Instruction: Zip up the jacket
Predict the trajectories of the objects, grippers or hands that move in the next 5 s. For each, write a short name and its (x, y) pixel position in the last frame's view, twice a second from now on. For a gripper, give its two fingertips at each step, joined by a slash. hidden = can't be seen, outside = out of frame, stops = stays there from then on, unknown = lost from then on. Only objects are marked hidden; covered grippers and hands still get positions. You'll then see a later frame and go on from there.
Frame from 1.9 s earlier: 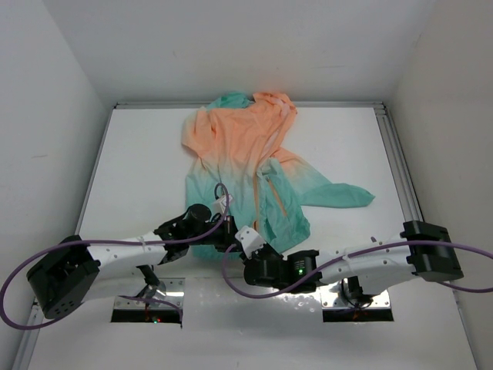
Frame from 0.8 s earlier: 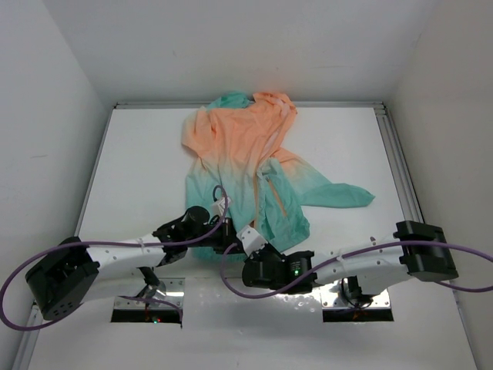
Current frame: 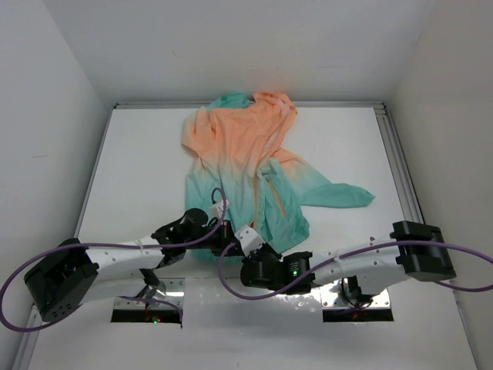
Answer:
robot's right gripper: (254, 251)/(257, 249) (260, 255)/(266, 249) (258, 257)/(264, 251) (252, 272)/(256, 264) (254, 256)/(258, 249) (250, 261)/(255, 254) (248, 260)/(253, 253) (247, 256)/(252, 249) (248, 252)/(250, 249) stops

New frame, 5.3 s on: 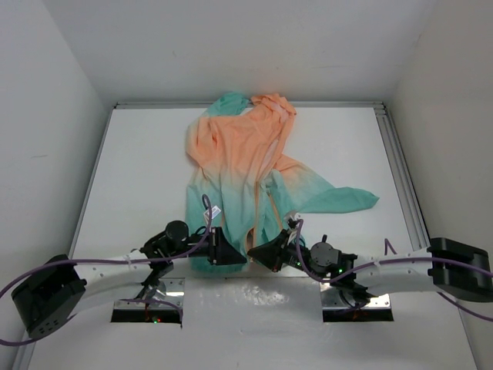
robot's left gripper: (244, 259)/(246, 260) (246, 260)/(247, 261) (247, 259)/(247, 260) (243, 256)/(244, 256) (240, 255)/(241, 255) (239, 266)/(244, 266) (228, 260)/(235, 259) (185, 207)/(188, 204) (196, 192)/(198, 191) (216, 168)/(225, 163) (217, 222)/(222, 221)
robot's right gripper: (248, 251)/(248, 251) (247, 252)/(247, 252) (248, 250)/(248, 250) (242, 240)/(242, 240) (240, 238)/(240, 237) (258, 244)/(258, 244) (254, 259)/(254, 258) (246, 251)/(246, 251) (247, 241)/(248, 241) (242, 226)/(243, 226) (252, 231)/(252, 231)

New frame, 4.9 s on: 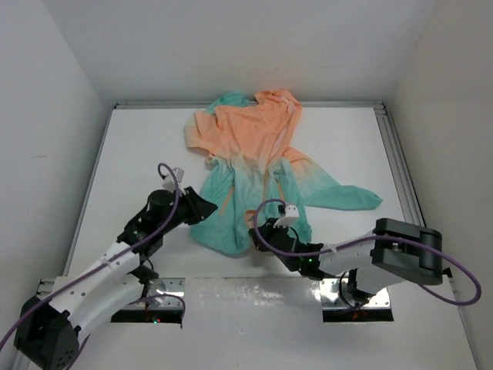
robot's left gripper: (213, 208)/(218, 207) (236, 248)/(246, 249) (240, 245)/(250, 246) (243, 246)/(251, 247) (248, 246)/(253, 247) (251, 246)/(253, 247) (247, 252)/(248, 253) (248, 258)/(253, 260) (253, 266)/(261, 268) (233, 254)/(240, 253) (215, 225)/(222, 221)
robot's right gripper: (251, 229)/(251, 229) (251, 232)/(252, 232) (252, 235)/(253, 235) (253, 235)/(253, 235) (254, 235)/(254, 235) (255, 236)/(255, 236) (250, 223)/(251, 223) (252, 230)/(253, 230) (261, 249)/(261, 249) (261, 255)/(262, 255) (249, 249)/(250, 249)

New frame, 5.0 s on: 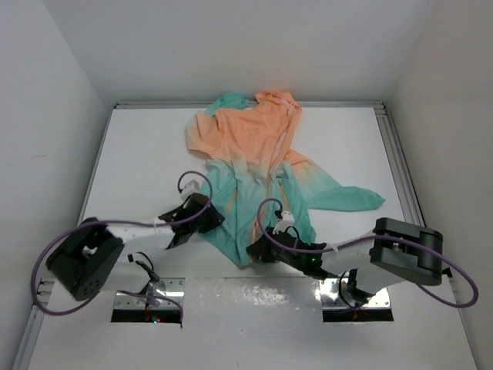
robot's left gripper: (216, 221)/(222, 217) (225, 184)/(231, 182) (236, 237)/(244, 237) (242, 251)/(252, 249) (247, 249)/(255, 245) (248, 249)/(253, 246) (248, 250)/(254, 248) (254, 247)/(256, 246) (251, 253)/(253, 252) (248, 248)/(250, 248) (214, 203)/(216, 203)
robot's right gripper: (248, 248)/(248, 248) (248, 224)/(248, 224) (254, 232)/(254, 232) (255, 234)/(255, 234) (256, 232)/(256, 232) (256, 234)/(256, 234) (255, 238)/(255, 238) (255, 239)/(256, 239) (253, 234)/(254, 234) (257, 208)/(257, 208) (291, 127)/(292, 127)

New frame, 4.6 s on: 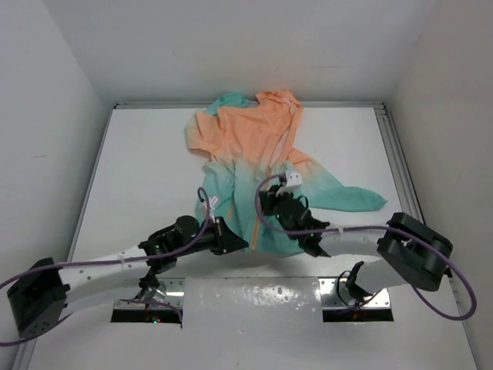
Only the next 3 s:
orange and teal jacket: (260, 172) (258, 176) (253, 182) (257, 183) (260, 185) stops
robot's left gripper: (246, 244)/(248, 244) (201, 199)/(203, 199) (166, 193)/(168, 193) (170, 192)/(173, 191) (178, 185)/(208, 181) (183, 175)/(213, 173) (183, 179)/(211, 179)
robot's right gripper: (260, 191)/(261, 191) (302, 119)/(302, 119) (341, 115)/(342, 115) (356, 118)/(356, 118) (336, 116)/(356, 128) (307, 125)/(331, 133) (313, 192)/(333, 192)

